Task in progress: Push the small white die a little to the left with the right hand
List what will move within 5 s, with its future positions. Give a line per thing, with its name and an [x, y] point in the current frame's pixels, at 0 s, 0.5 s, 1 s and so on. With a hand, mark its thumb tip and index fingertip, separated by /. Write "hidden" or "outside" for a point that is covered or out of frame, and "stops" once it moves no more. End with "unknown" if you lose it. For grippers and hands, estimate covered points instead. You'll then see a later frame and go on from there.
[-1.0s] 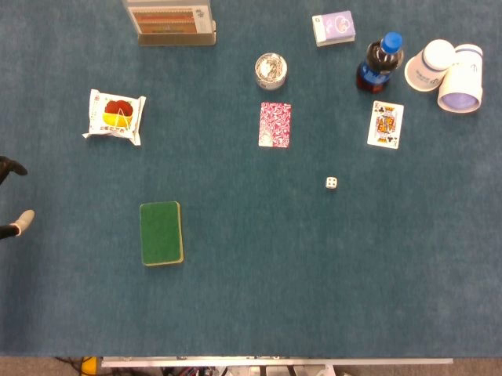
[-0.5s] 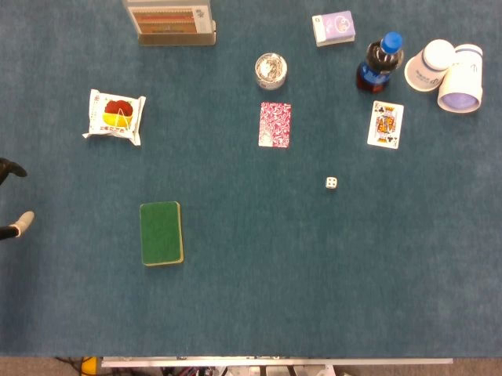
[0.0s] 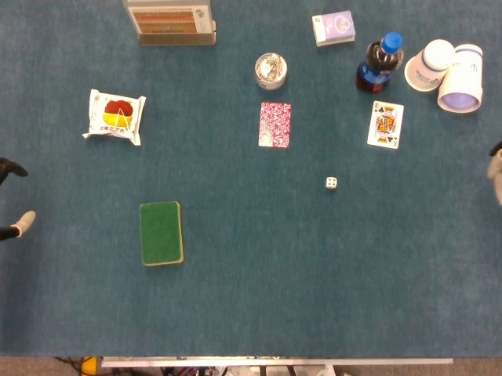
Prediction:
small white die: [331, 183] [331, 183] [331, 183] [331, 183] [331, 183] [331, 183] [331, 183] [331, 183] [331, 183] [325, 182] [318, 183]
left robot hand: [32, 213]/[26, 175] [27, 214]/[20, 175] [27, 215]/[20, 176] [27, 217]/[20, 178] [28, 217]/[21, 180] [29, 218]/[22, 181] [27, 219]/[19, 181] [24, 220]/[16, 183] [21, 222]/[13, 185] [20, 224]/[11, 186] [18, 225]/[9, 187]
right robot hand: [500, 177]/[490, 175] [456, 164]/[435, 172] [411, 156]/[393, 167] [389, 160]/[376, 176] [385, 170]/[374, 185] [381, 177]/[358, 175] [377, 187]/[350, 180] [374, 192]/[348, 186] [367, 189]/[341, 183] [360, 187]/[332, 181] [351, 185]/[322, 178]

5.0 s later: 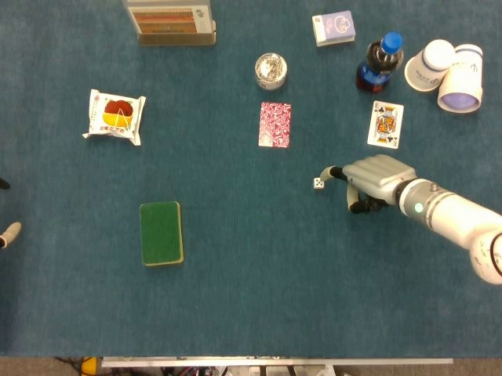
small white die: [318, 183] [318, 183] [318, 183] [318, 183] [318, 183] [316, 178] [314, 171] stops
left robot hand: [18, 225]/[9, 187] [19, 223]/[10, 186] [18, 224]/[9, 187] [17, 224]/[7, 188] [16, 225]/[7, 188] [16, 227]/[6, 190] [16, 227]/[5, 190] [16, 226]/[6, 189] [24, 217]/[16, 180] [40, 206]/[33, 167] [51, 199]/[44, 163]
right robot hand: [351, 185]/[322, 178] [349, 195]/[319, 190] [351, 196]/[322, 191] [352, 196]/[323, 191] [351, 195]/[321, 191] [349, 190]/[320, 184] [350, 177]/[319, 170] [355, 165]/[324, 153] [407, 155]/[376, 127] [457, 154]/[431, 113] outside

